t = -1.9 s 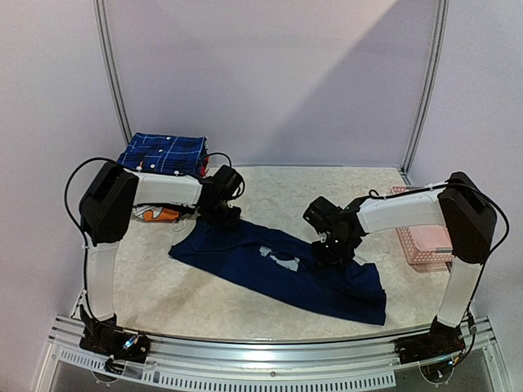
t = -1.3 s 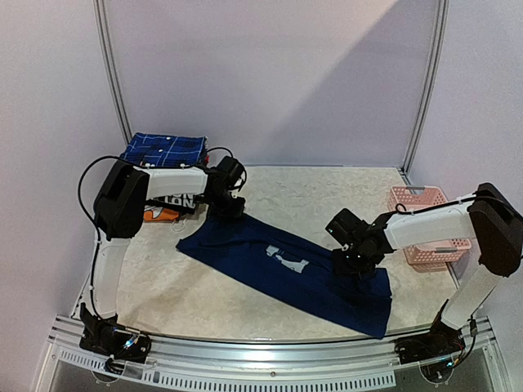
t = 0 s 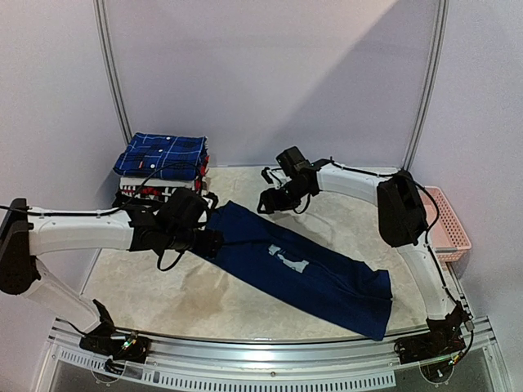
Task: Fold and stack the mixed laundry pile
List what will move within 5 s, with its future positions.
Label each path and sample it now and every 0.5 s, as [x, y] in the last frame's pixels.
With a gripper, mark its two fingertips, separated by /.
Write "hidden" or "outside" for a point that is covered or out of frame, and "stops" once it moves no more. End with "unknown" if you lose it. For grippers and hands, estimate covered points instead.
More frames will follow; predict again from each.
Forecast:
navy blue T-shirt: [291, 269] [294, 265] [301, 257] [334, 243] [336, 243] [336, 243] [334, 244] [324, 245] [318, 246] stops
robot's left gripper: [202, 236]/[223, 243] [195, 240]/[217, 248] [206, 249]/[227, 258] [258, 264]/[279, 277] [291, 292]/[310, 305] [308, 299]/[326, 309] [323, 308]/[326, 310] [297, 310]/[297, 310] [280, 312]/[281, 312] [279, 310]/[289, 316] [270, 307]/[287, 318]
robot's right gripper: [258, 212]/[273, 209] [251, 221]/[254, 221] [272, 205]/[273, 205] [335, 186]/[335, 187] [338, 190]/[339, 191] [338, 189]/[339, 190] [337, 189]/[338, 189] [335, 189]/[336, 190] [326, 184]/[336, 193] [342, 215]/[360, 226] [347, 273]/[365, 280]

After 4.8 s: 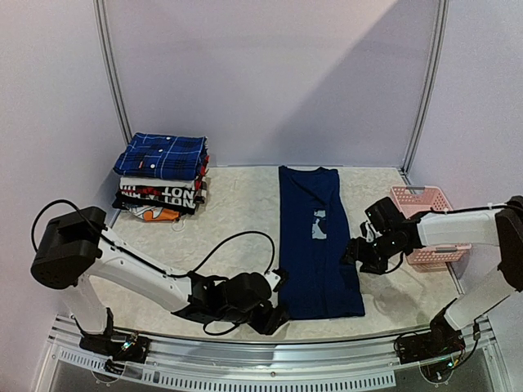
navy blue T-shirt: [318, 246] [318, 246] [318, 246] [319, 248] [320, 250] [321, 252] [321, 251] [319, 241] [318, 229] [317, 223] [317, 222]
robot's left gripper: [272, 308]/[288, 319] [267, 301]/[285, 312] [266, 302]/[283, 313] [272, 307]/[287, 317] [280, 311]/[290, 317] [290, 318]/[290, 318] [289, 316]/[289, 316] [293, 291]/[293, 291] [285, 252]/[285, 252] [284, 223]/[284, 223] [283, 221]/[283, 221]
robot's right gripper: [341, 261]/[361, 268] [355, 295]/[367, 300] [356, 311]/[358, 311] [362, 314]/[363, 315] [363, 315]/[364, 316] [363, 316]/[364, 316] [370, 311]/[370, 311] [368, 280]/[369, 281] [362, 241]/[362, 242] [355, 218]/[356, 219] [352, 218]/[353, 218]

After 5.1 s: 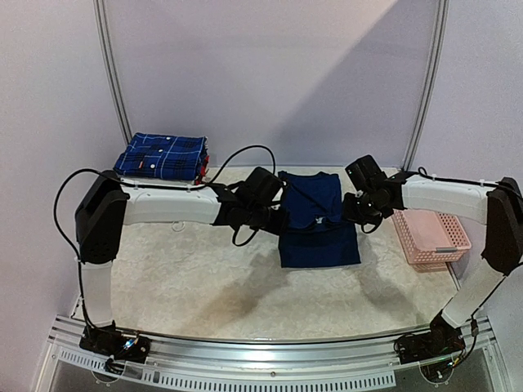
navy blue T-shirt: [317, 222] [317, 221] [317, 220] [317, 220] [317, 220] [317, 220] [317, 220] [317, 220] [317, 220] [313, 223] [305, 230]
robot's left gripper: [282, 221]/[282, 221] [282, 217]/[282, 217] [285, 217]/[285, 217] [277, 193]/[290, 195] [268, 205]/[280, 207] [260, 224]/[272, 226] [261, 232]/[273, 236] [269, 239]/[285, 247] [273, 263]/[284, 267] [285, 263]/[285, 263] [263, 275]/[263, 275]
robot's right gripper: [350, 216]/[351, 216] [349, 214]/[350, 214] [347, 217]/[348, 217] [342, 188]/[358, 194] [317, 207]/[330, 209] [295, 229]/[302, 230] [292, 209]/[298, 209] [304, 206]/[316, 207] [335, 229]/[352, 231] [345, 235]/[362, 237] [345, 270]/[362, 275]

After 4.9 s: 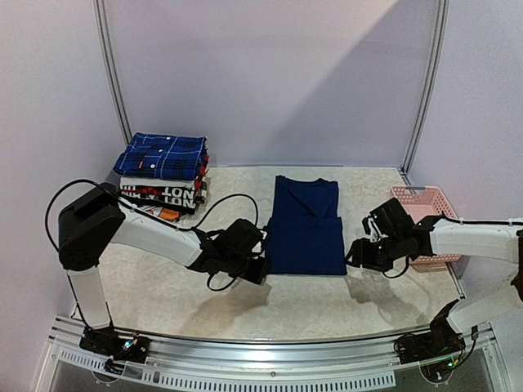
navy blue T-shirt: [306, 229] [302, 234] [302, 234] [302, 234] [302, 234] [302, 234] [302, 236] [303, 239] [307, 254] [309, 251] [310, 245]
robot's left gripper: [267, 273]/[267, 273] [256, 278]/[266, 281] [254, 277]/[262, 279] [254, 277]/[261, 279] [253, 276]/[262, 279] [254, 275]/[263, 278] [263, 277]/[267, 278] [267, 282]/[267, 282] [270, 297]/[270, 297] [276, 283]/[276, 283] [273, 255]/[273, 255]
robot's right gripper: [345, 261]/[362, 264] [338, 280]/[350, 287] [331, 280]/[337, 284] [334, 277]/[343, 283] [331, 276]/[335, 279] [335, 280]/[336, 280] [334, 280]/[335, 280] [337, 283]/[338, 283] [354, 292]/[355, 292] [368, 271]/[369, 271] [369, 244]/[370, 244]

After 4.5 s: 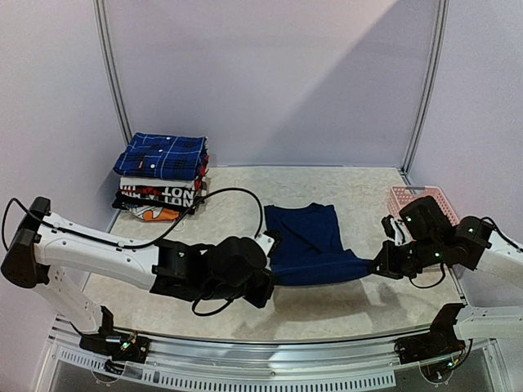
navy blue T-shirt: [309, 251] [310, 245] [312, 239] [312, 234] [309, 232] [306, 230] [304, 228] stops
robot's left gripper: [276, 281]/[276, 281] [273, 253]/[273, 253] [272, 228]/[272, 228] [270, 216]/[270, 216] [264, 208]/[264, 208] [264, 209]/[264, 209] [263, 210]/[263, 210] [239, 203]/[254, 203] [286, 198]/[291, 199] [303, 208]/[307, 209] [289, 200]/[293, 199]
robot's right gripper: [369, 269]/[370, 269] [368, 242]/[369, 242] [364, 215]/[365, 215] [353, 203]/[354, 204] [340, 196]/[341, 196] [336, 200]/[337, 200] [331, 200]/[335, 201] [333, 188]/[350, 193] [336, 204]/[346, 207] [328, 225]/[334, 227] [330, 239]/[336, 241]

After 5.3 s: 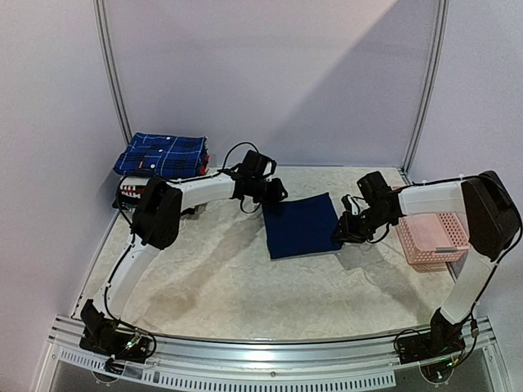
robot's left gripper: [280, 197]/[287, 195] [283, 210]/[292, 211] [282, 241]/[290, 242] [282, 247]/[290, 249] [260, 224]/[285, 232] [231, 221]/[258, 226] [245, 223]/[266, 224] [250, 220]/[267, 219] [258, 218]/[270, 215] [267, 215]/[268, 215] [269, 215]/[270, 214]
robot's right gripper: [332, 237]/[339, 239] [320, 193]/[324, 194] [320, 202]/[323, 203] [321, 205]/[323, 207] [322, 195]/[328, 198] [324, 218]/[330, 220] [334, 244]/[339, 245] [333, 244]/[338, 246] [332, 244]/[337, 245] [332, 244]/[336, 245] [335, 249]/[339, 250]

